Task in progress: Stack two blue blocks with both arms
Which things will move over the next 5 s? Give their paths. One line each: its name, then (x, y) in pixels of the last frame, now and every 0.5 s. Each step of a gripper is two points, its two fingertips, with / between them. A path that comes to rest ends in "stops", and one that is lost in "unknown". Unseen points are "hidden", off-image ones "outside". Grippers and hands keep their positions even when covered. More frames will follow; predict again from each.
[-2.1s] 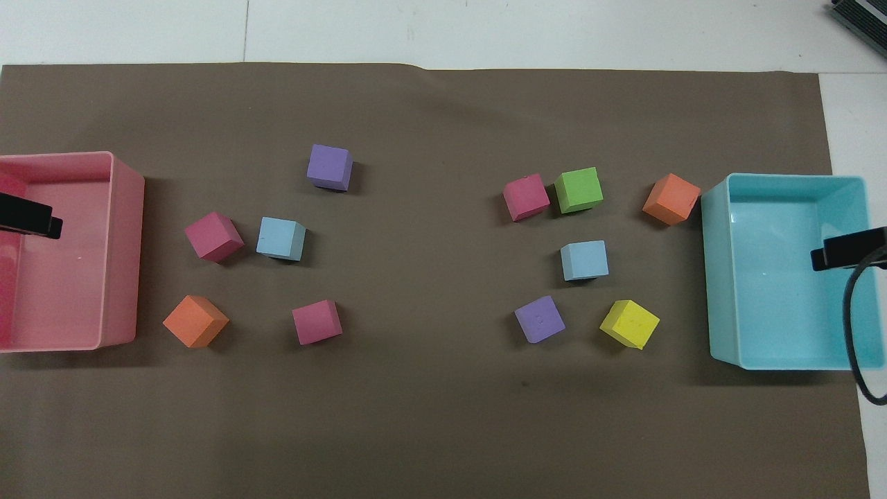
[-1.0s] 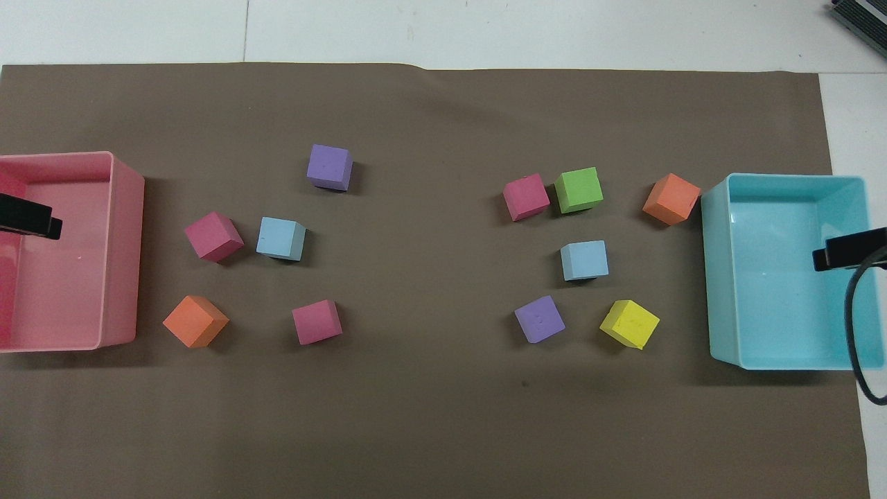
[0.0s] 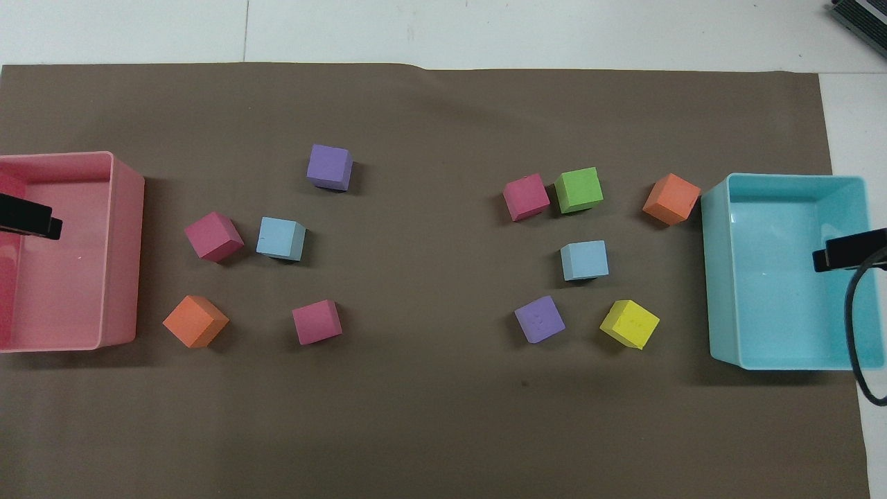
light blue block: (583, 261) (583, 261) (583, 261) (583, 261) (583, 261) (583, 261) (583, 261) (583, 261) (583, 260) (585, 254) (589, 236)
robot's right gripper: outside/(821, 261) outside/(820, 262) (877, 278)/(798, 283) (755, 248)/(684, 253) (670, 234)/(613, 241) (630, 250)/(579, 255) (609, 255)/(561, 260) (605, 258)/(559, 263) (598, 259)/(562, 264) (596, 254)/(565, 257) (608, 237)/(574, 241)

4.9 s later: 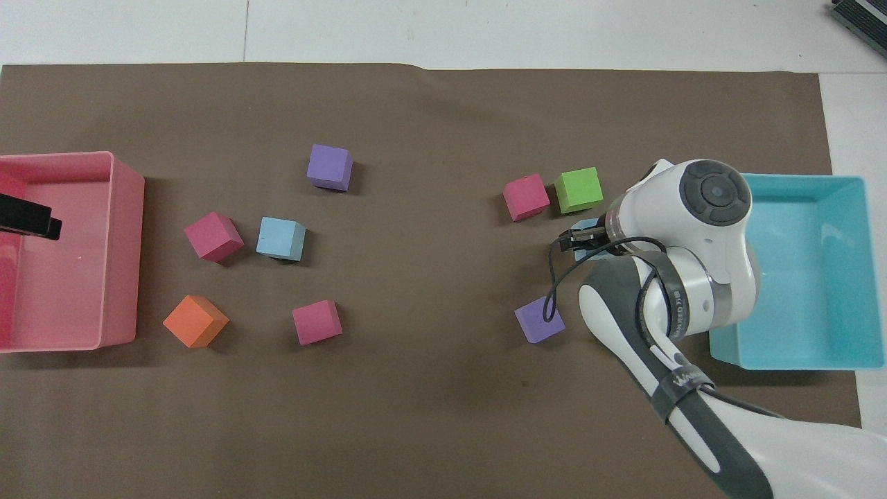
light blue block: (592, 238) (585, 233) hidden hidden hidden hidden hidden (434, 256) stops
robot's right gripper: (606, 240)/(573, 243) (588, 234)/(553, 237) (491, 241)/(457, 241) (456, 250)/(424, 249) (453, 252)/(421, 251) (453, 255)/(423, 254) (454, 255)/(423, 254) (463, 246)/(413, 244) (503, 224)/(450, 220) (516, 224)/(469, 225) (503, 227)/(472, 231)

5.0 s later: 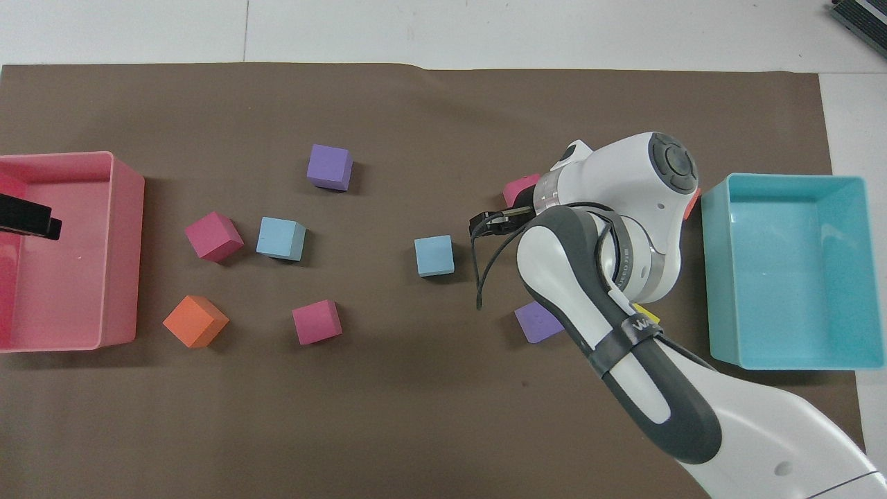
robot's left gripper: (47, 229)/outside (50, 234)/outside (55, 234)/outside (54, 233)/outside (108, 198)/(29, 189) (219, 204)/(156, 196) (283, 214)/(231, 210) (295, 223)/(245, 220) (298, 231)/(249, 229) (296, 235)/(267, 233) (293, 230)/(266, 229)
robot's right gripper: (502, 228)/(472, 231) (479, 248)/(478, 248) (480, 253)/(480, 253) (473, 255)/(473, 255) (472, 258)/(472, 258) (471, 260)/(471, 260) (471, 261)/(471, 261) (468, 262)/(468, 262) stops

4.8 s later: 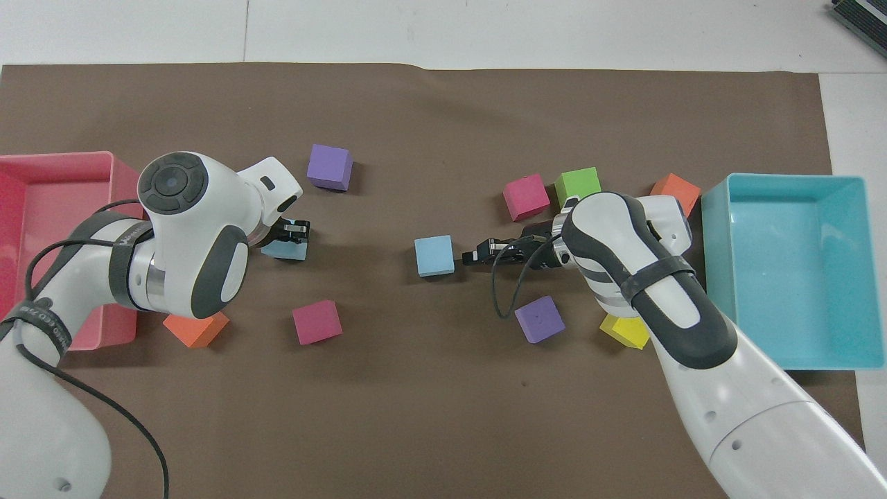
light blue block: (284, 240) (287, 227) (337, 221) (408, 234) (433, 239) (437, 245) stops
robot's left gripper: (296, 234)/(267, 232) (297, 221)/(268, 220) (348, 212)/(317, 214) (411, 226)/(381, 230) (439, 233)/(409, 237) (449, 243)/(419, 247) (447, 244)/(418, 248) (446, 245)/(418, 251) (445, 246)/(417, 251) (446, 244)/(418, 249) (459, 235)/(411, 245)

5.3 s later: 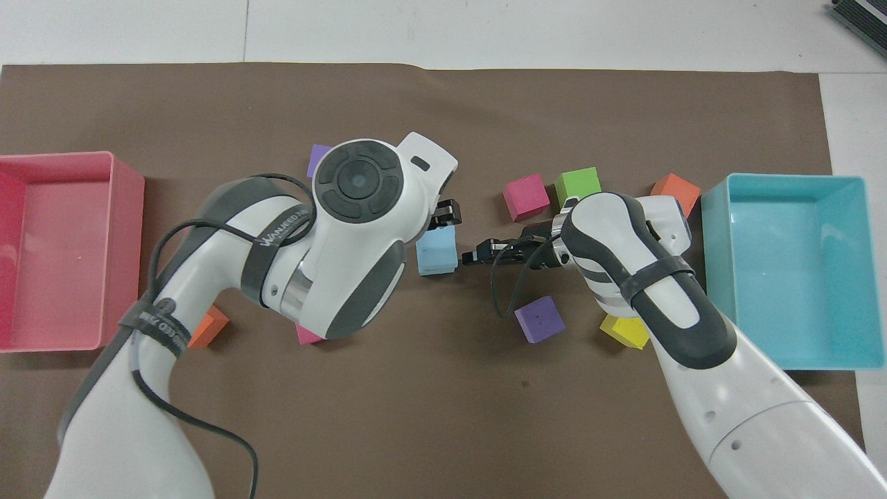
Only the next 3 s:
robot's left gripper: (437, 218)/(381, 230) (308, 214)/(244, 219) (174, 232)/(98, 227) (71, 239)/outside (61, 226)/outside stops
robot's right gripper: (463, 260)/(463, 260) (464, 257)/(463, 257) (499, 236)/(499, 236) (581, 224)/(563, 226) (671, 228)/(618, 238) (780, 227)/(719, 231) (873, 249)/(804, 243)

